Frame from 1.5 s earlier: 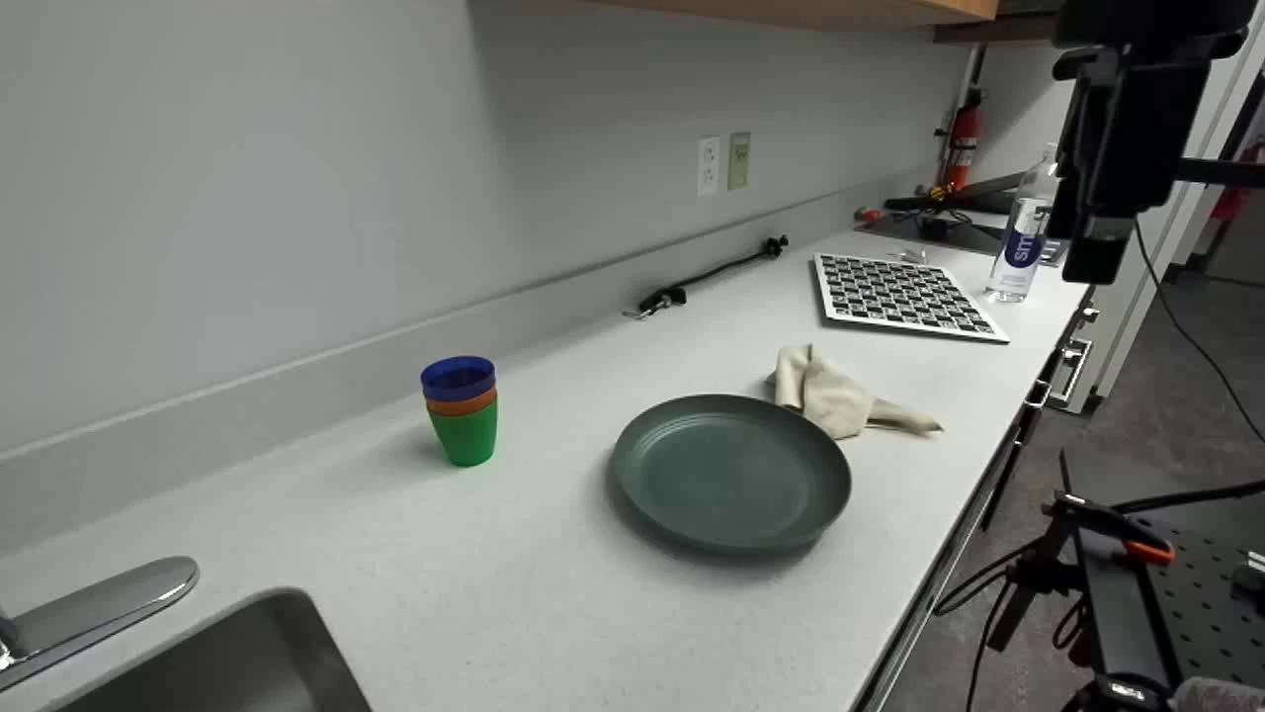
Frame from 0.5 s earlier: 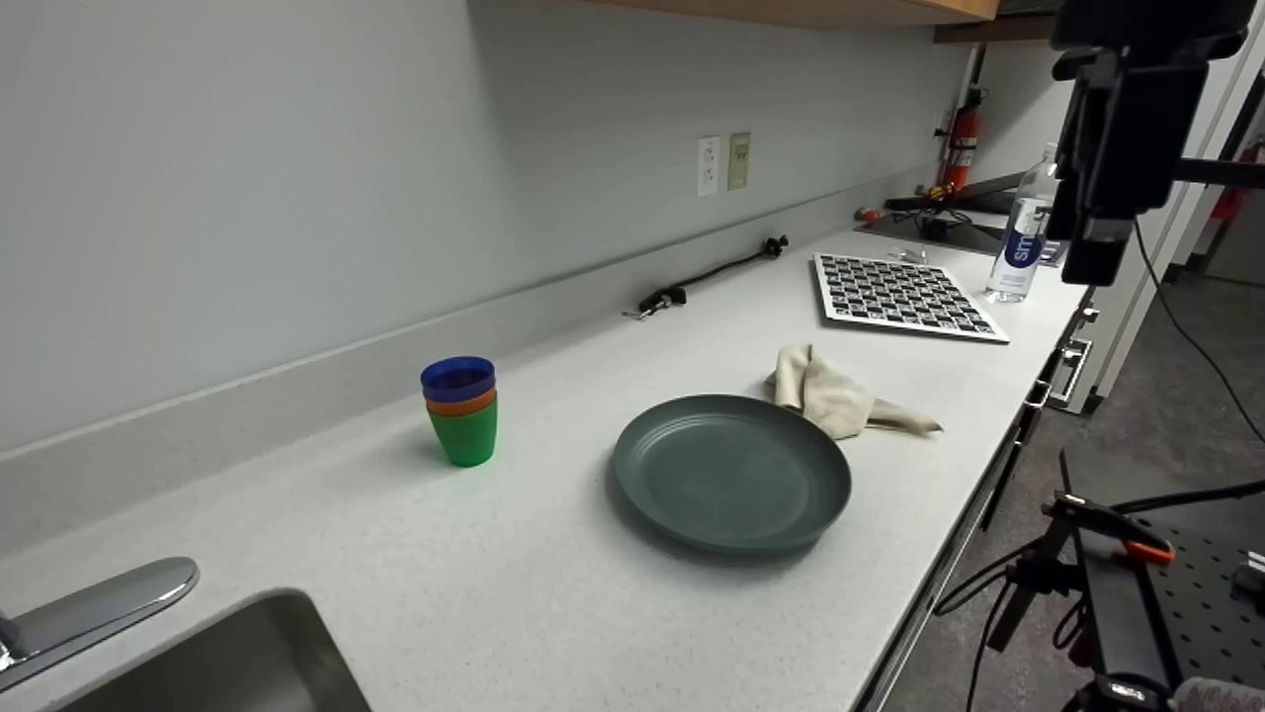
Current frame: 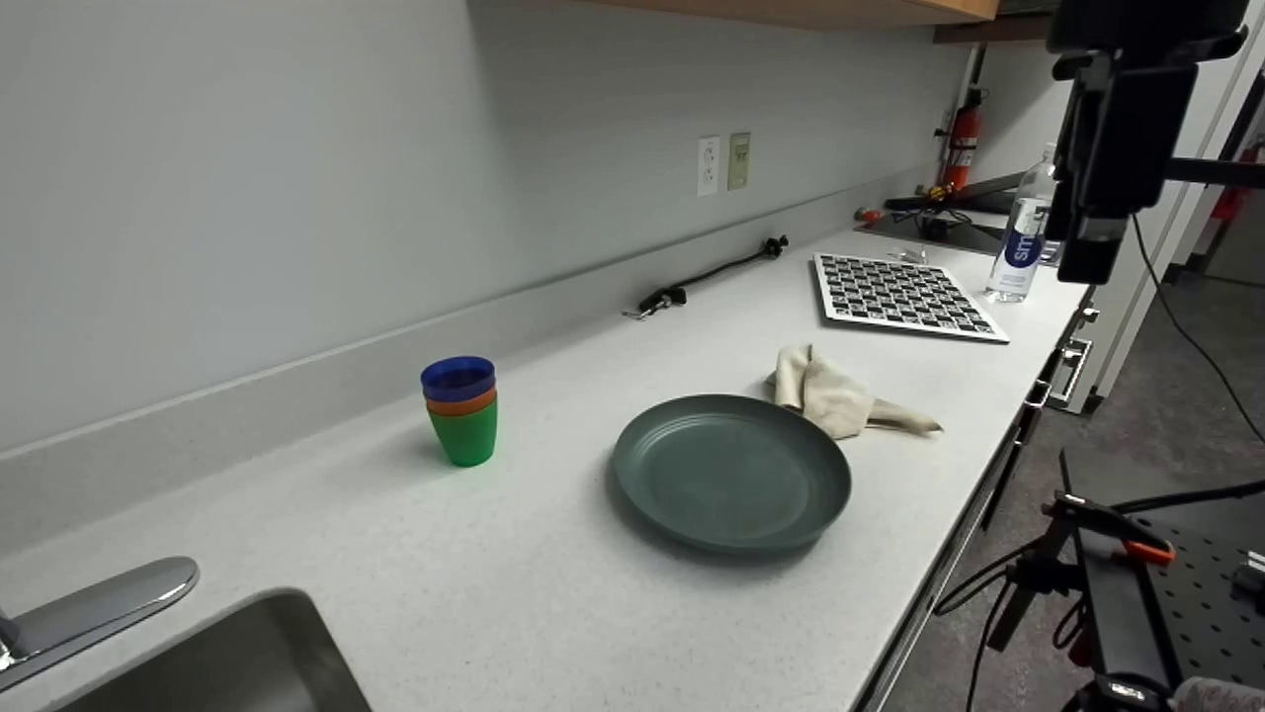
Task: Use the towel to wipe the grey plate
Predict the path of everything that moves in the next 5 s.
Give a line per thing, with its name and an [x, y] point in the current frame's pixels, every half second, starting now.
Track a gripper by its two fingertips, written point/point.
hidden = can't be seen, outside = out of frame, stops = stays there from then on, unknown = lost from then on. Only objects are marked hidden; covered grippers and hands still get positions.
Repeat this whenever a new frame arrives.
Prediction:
gripper: [1062, 237]/[1076, 277] [1050, 257]/[1045, 287] [1017, 264]/[994, 289] [1014, 266]/[990, 290] [948, 271]/[911, 289] [887, 299]/[846, 317] [880, 319]/[839, 339] [877, 339]/[834, 359] [843, 359]/[799, 375] [835, 379]/[793, 392] [816, 380]/[799, 385]

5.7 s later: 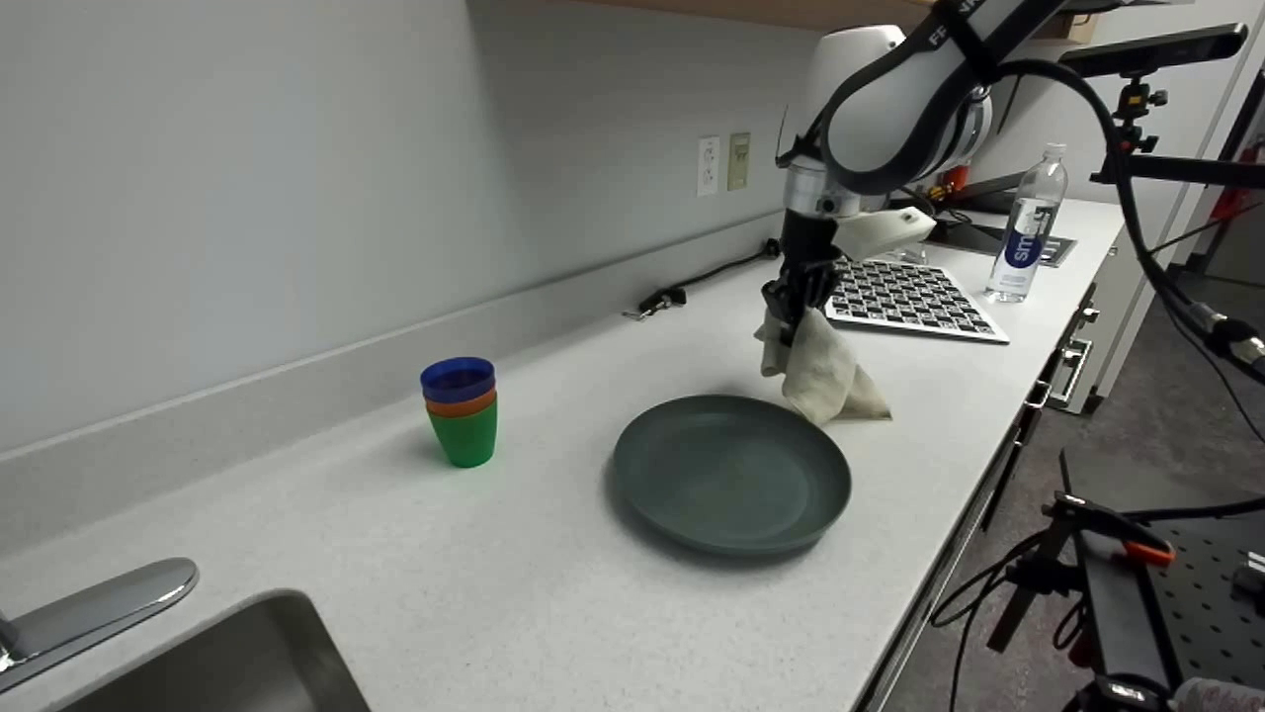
beige cloth towel: [818, 368] [761, 318] [713, 366] [709, 428] [756, 463] [793, 441] [798, 445] [796, 457] [793, 469] [781, 447] [767, 419]
grey plate: [731, 473] [731, 473] [731, 473] [731, 473] [731, 473] [757, 463] [763, 461] stops
gripper: [793, 341]/[789, 343] [741, 287]/[737, 289] [681, 317]/[676, 318] [684, 396]/[679, 397] [742, 451]/[738, 453] [796, 421]/[792, 424] [757, 404]/[754, 407] [707, 441]/[703, 442] [755, 472]/[751, 474] [804, 428]/[801, 431] [740, 399]/[736, 401]

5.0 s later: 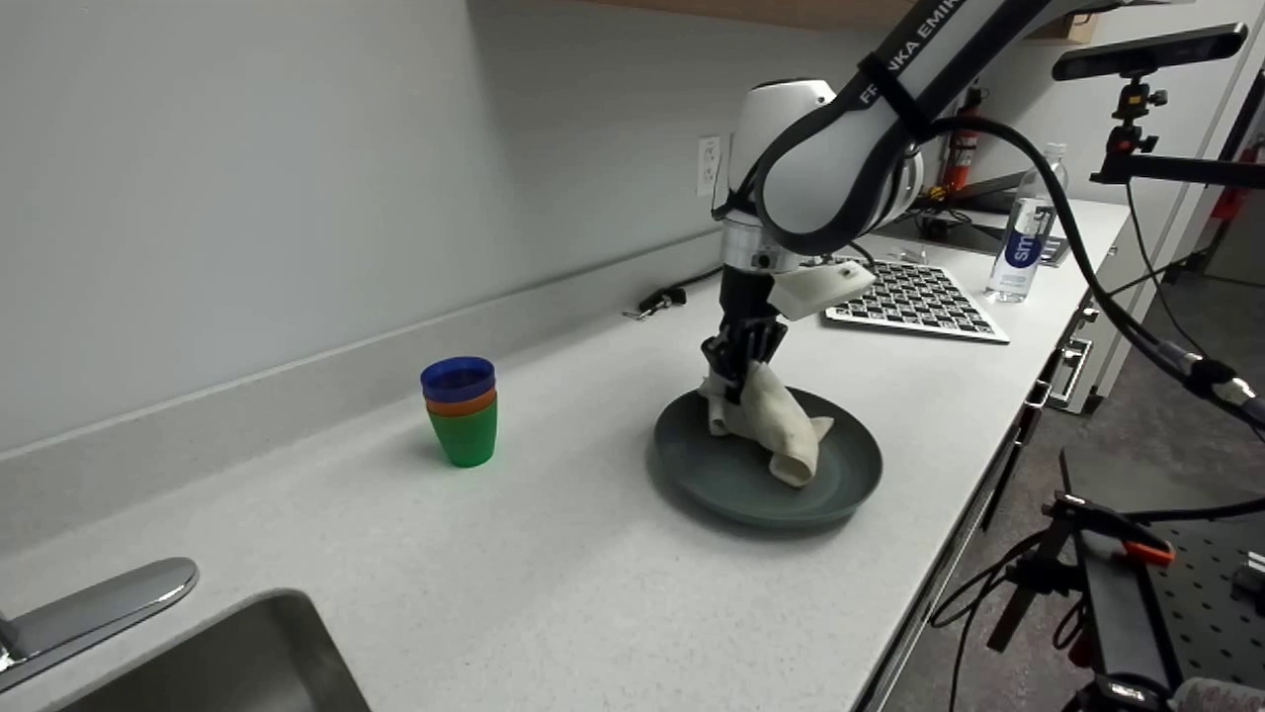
beige cloth towel: [767, 419] [776, 448] [790, 468] [828, 429] [787, 417] [732, 405] [680, 391] [651, 413] [607, 507] [601, 522] [601, 522]
grey plate: [767, 457] [771, 457] [779, 456] [808, 450] stops
gripper: [740, 399]/[736, 401] [703, 438]/[699, 440] [790, 475]/[787, 478] [829, 421]/[826, 424] [755, 398]/[751, 400] [705, 397]/[701, 399] [656, 358]/[652, 359] [625, 379]/[620, 382] [643, 375]/[616, 393] [728, 357]/[705, 387] [804, 324]/[785, 354]

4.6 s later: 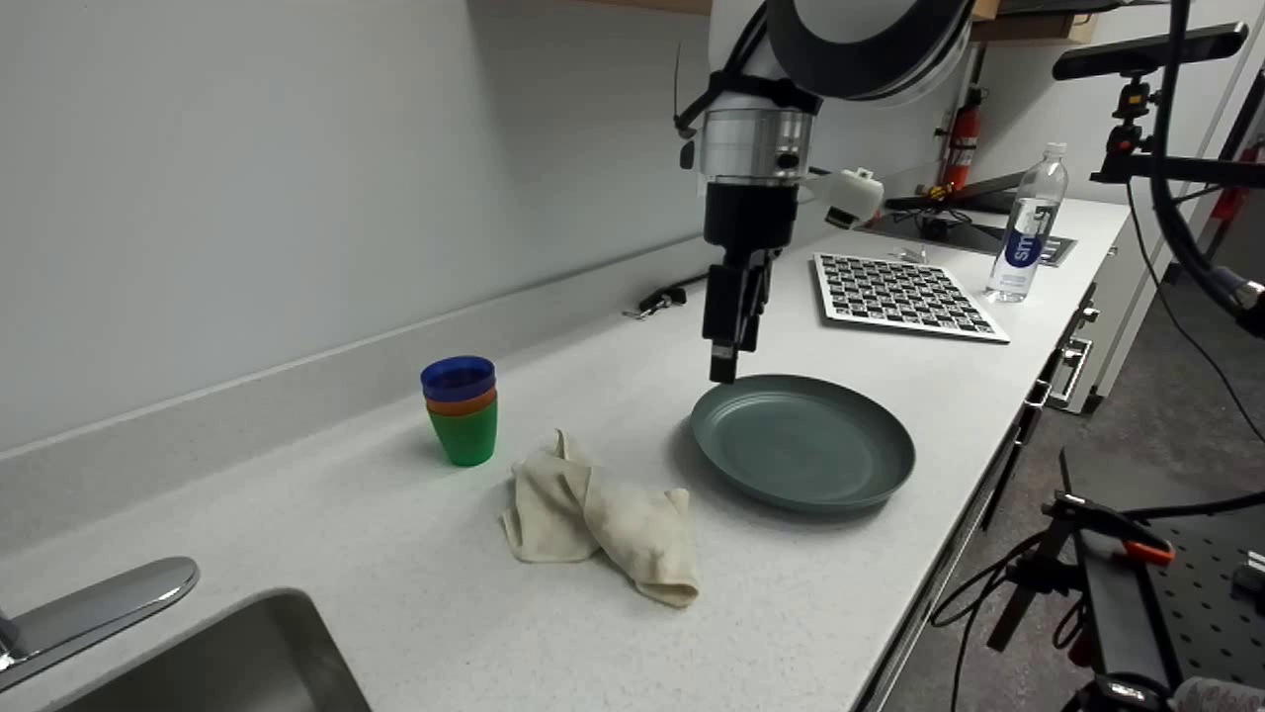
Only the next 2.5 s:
gripper: [745, 350]/[724, 381] [817, 320]/[798, 349] [846, 298]/[823, 324] [860, 287]/[832, 309] stops

